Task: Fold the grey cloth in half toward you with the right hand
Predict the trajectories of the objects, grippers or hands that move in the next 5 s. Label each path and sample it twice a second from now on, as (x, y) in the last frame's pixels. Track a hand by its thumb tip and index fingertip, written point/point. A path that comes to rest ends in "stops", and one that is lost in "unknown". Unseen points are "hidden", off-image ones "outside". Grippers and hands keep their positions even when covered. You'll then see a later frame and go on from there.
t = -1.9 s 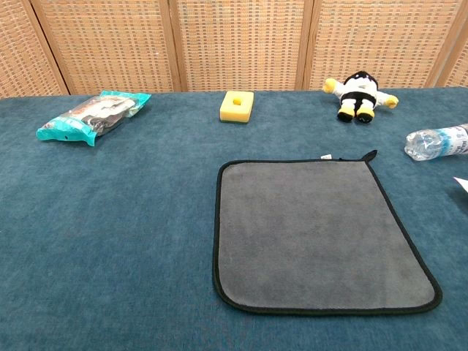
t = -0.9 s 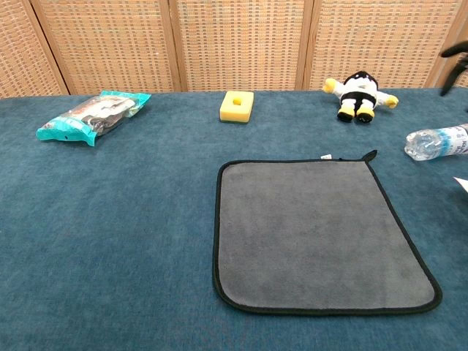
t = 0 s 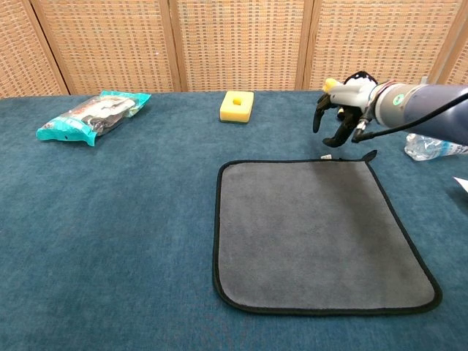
grey and green cloth: (316, 238) (316, 238) (316, 238) (316, 238) (315, 238) (316, 240) (320, 253) (322, 259) (323, 262) stops
silver and black robot hand: (324, 141)/(315, 132) (316, 165)/(307, 154) (312, 170)/(305, 161) (309, 170)/(307, 161) (306, 172)/(305, 163) (320, 185)/(318, 175) (343, 217)/(337, 207) (354, 246)/(344, 233) (364, 270)/(353, 255) (360, 285)/(350, 269) (359, 294)/(350, 278)

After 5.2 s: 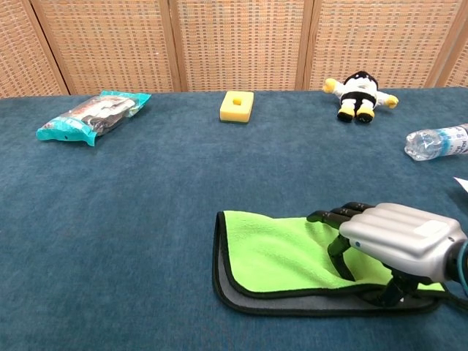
silver and black robot hand: (361, 296)/(352, 280) (347, 280)/(285, 205) (297, 296)/(262, 265) (278, 293)/(249, 267) (273, 301)/(246, 278) (271, 301)/(253, 282) (264, 294)/(257, 284) (260, 305)/(251, 294) (257, 317)/(227, 290) (292, 289)/(224, 199) (390, 211)/(339, 119)

